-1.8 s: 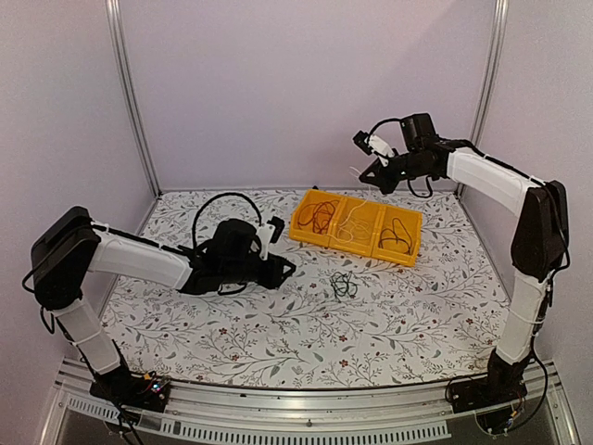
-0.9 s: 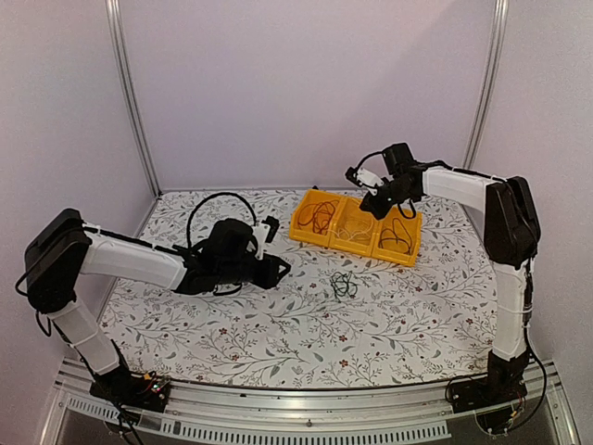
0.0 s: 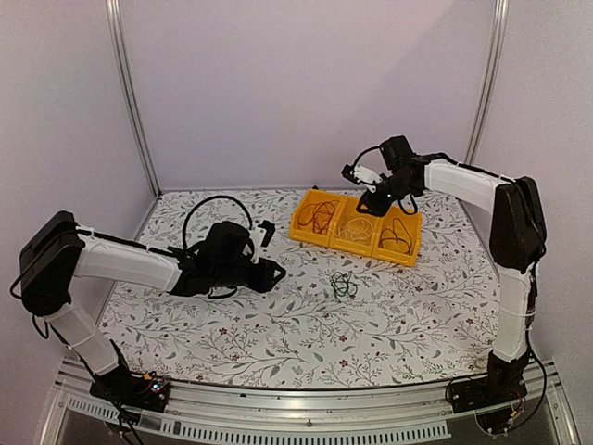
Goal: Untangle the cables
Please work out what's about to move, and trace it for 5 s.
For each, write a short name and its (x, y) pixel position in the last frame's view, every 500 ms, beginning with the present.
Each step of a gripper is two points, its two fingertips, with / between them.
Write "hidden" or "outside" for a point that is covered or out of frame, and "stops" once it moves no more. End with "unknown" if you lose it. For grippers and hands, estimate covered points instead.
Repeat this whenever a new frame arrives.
white cable: (341, 289) (341, 289) (341, 289) (336, 292) (326, 290) (320, 253) (324, 216) (323, 204) (303, 177) (332, 169) (350, 181)
dark green cable: (343, 286) (343, 286) (343, 286) (341, 287) (342, 287) (353, 276) stops
robot's left gripper: (272, 268)/(284, 272) (281, 293)/(291, 301) (308, 309)/(311, 311) (305, 314)/(305, 315) (299, 297)/(300, 297) (296, 250)/(296, 251) (305, 200)/(305, 200) (312, 177)/(312, 177) (255, 132)/(255, 132) (291, 156)/(291, 156) (342, 170)/(342, 170)
robot's right gripper: (358, 211)/(363, 204) (344, 285)/(344, 273) (337, 295)/(337, 283) (331, 309)/(330, 295) (331, 296)/(331, 296) (346, 289)/(347, 289) (341, 250)/(343, 236) (333, 245)/(333, 244) (364, 226)/(364, 226) (378, 191)/(378, 190) (369, 212)/(373, 208)

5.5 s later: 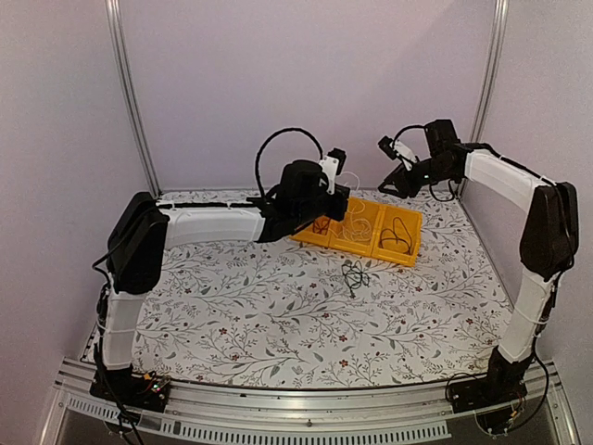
white cable: (355, 204) (360, 210) (360, 202) (359, 210) (357, 222) stops
dark green cable: (354, 276) (354, 276) (354, 276) (354, 276) (354, 276) (354, 276) (354, 276) (354, 276) (345, 254) (336, 230) (329, 225)
robot's left gripper: (345, 190)/(346, 190) (356, 196)/(356, 196) (341, 198)/(355, 204) (277, 230)/(294, 235) (259, 236)/(276, 239) (259, 238)/(275, 242) (282, 245)/(298, 250) (294, 259)/(309, 264) (288, 258)/(304, 262) (273, 250)/(292, 256) (290, 238)/(308, 246)
robot's right gripper: (380, 190)/(386, 183) (365, 185)/(372, 178) (367, 177)/(367, 177) (368, 187)/(368, 187) (360, 213)/(360, 212) (362, 216)/(366, 210) (372, 217)/(377, 211) (353, 273)/(357, 264) (345, 284)/(346, 283) (336, 220)/(336, 220) (335, 221)/(335, 221)

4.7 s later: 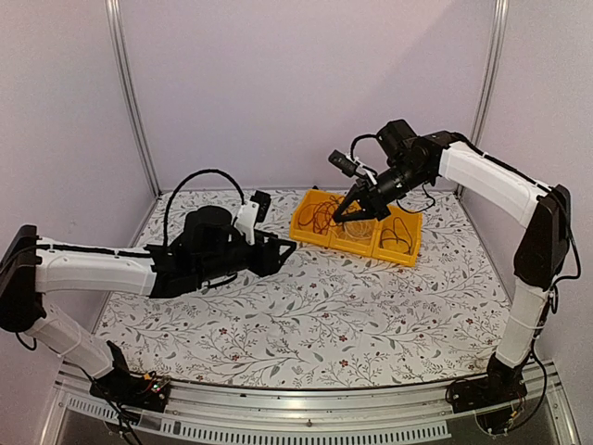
dark green cable: (332, 220) (328, 224) (328, 224) (319, 222) (307, 219) (306, 231) (330, 267) (372, 268) (333, 283) (320, 289) (318, 290)
robot's left gripper: (277, 239)/(295, 246) (303, 240)/(319, 246) (318, 229)/(322, 230) (282, 254)/(282, 254) (266, 256)/(266, 256) (262, 249)/(262, 249) (263, 285)/(269, 287) (269, 271)/(277, 274) (282, 263)/(289, 265) (298, 273)/(304, 280) (317, 290)/(322, 303)
robot's right gripper: (336, 219)/(336, 219) (333, 223)/(333, 223) (333, 223)/(333, 223) (354, 186)/(355, 186) (373, 175)/(373, 175) (383, 176)/(383, 176) (393, 240)/(393, 240) (381, 235)/(382, 234) (347, 238)/(347, 238) (336, 257)/(336, 257) (334, 254)/(334, 254)

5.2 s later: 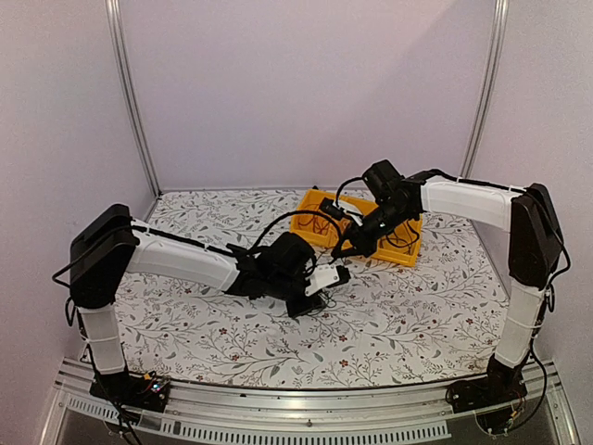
dark green cable: (318, 290) (320, 291) (323, 292) (323, 291) (313, 279) (312, 239) (312, 232) (331, 229) (362, 219) (372, 226) (378, 229)
robot's left gripper: (320, 293)/(324, 306) (320, 290)/(322, 297) (310, 288)/(313, 301) (323, 281)/(328, 294) (306, 289)/(306, 289) (227, 257)/(227, 257) (220, 258)/(220, 258) (238, 242)/(238, 242) (330, 180)/(330, 180) (358, 176)/(358, 176) (358, 177)/(358, 177)
robot's right gripper: (334, 255)/(334, 255) (333, 253)/(333, 253) (333, 255)/(333, 255) (333, 256)/(333, 256) (347, 246)/(348, 245) (434, 197)/(435, 197) (430, 194)/(430, 193) (431, 190)/(431, 190) (403, 207)/(405, 206) (407, 199)/(413, 194) (381, 223)/(383, 214)

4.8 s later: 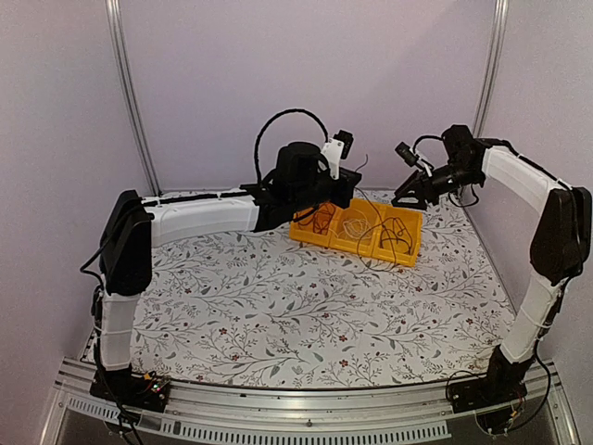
dark green cable: (378, 229) (378, 229) (385, 224) (403, 209) (408, 209) (399, 212) (395, 221) (394, 231) (393, 234) (396, 236) (397, 243)
robot's left gripper: (358, 177)/(358, 177) (358, 177)/(358, 177) (354, 175)/(362, 178) (316, 180)/(328, 185) (307, 192)/(319, 197) (304, 203)/(316, 207) (296, 204)/(309, 208) (294, 209)/(307, 213) (295, 209)/(307, 214) (283, 207)/(296, 212) (253, 205)/(266, 208)
robot's right gripper: (392, 204)/(395, 196) (381, 224)/(383, 218) (382, 219)/(382, 219) (417, 178)/(417, 177) (425, 178)/(425, 178) (409, 181)/(409, 180) (389, 207)/(390, 206) (407, 223)/(407, 222) (402, 228)/(403, 227) (403, 235)/(407, 228) (428, 212)/(435, 201)

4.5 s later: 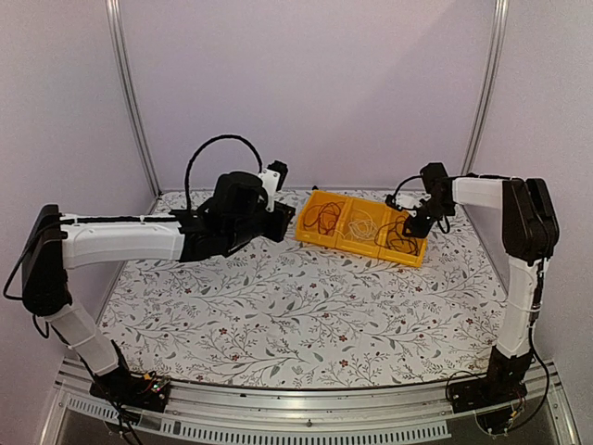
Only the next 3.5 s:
dark green cable: (397, 236) (397, 243) (398, 251) (398, 257) (397, 258) (398, 254) (402, 243) (405, 239)
robot's left gripper: (278, 206)/(292, 210) (253, 205)/(266, 209) (244, 206)/(259, 209) (241, 206)/(256, 210) (235, 213)/(250, 216) (230, 214)/(245, 216) (236, 221)/(250, 223) (240, 216)/(254, 218)
robot's right gripper: (405, 234)/(409, 227) (428, 211)/(435, 201) (427, 168)/(447, 157) (399, 275)/(407, 264) (383, 269)/(393, 261) (382, 273)/(382, 273) (399, 224)/(399, 224) (397, 241)/(400, 238)

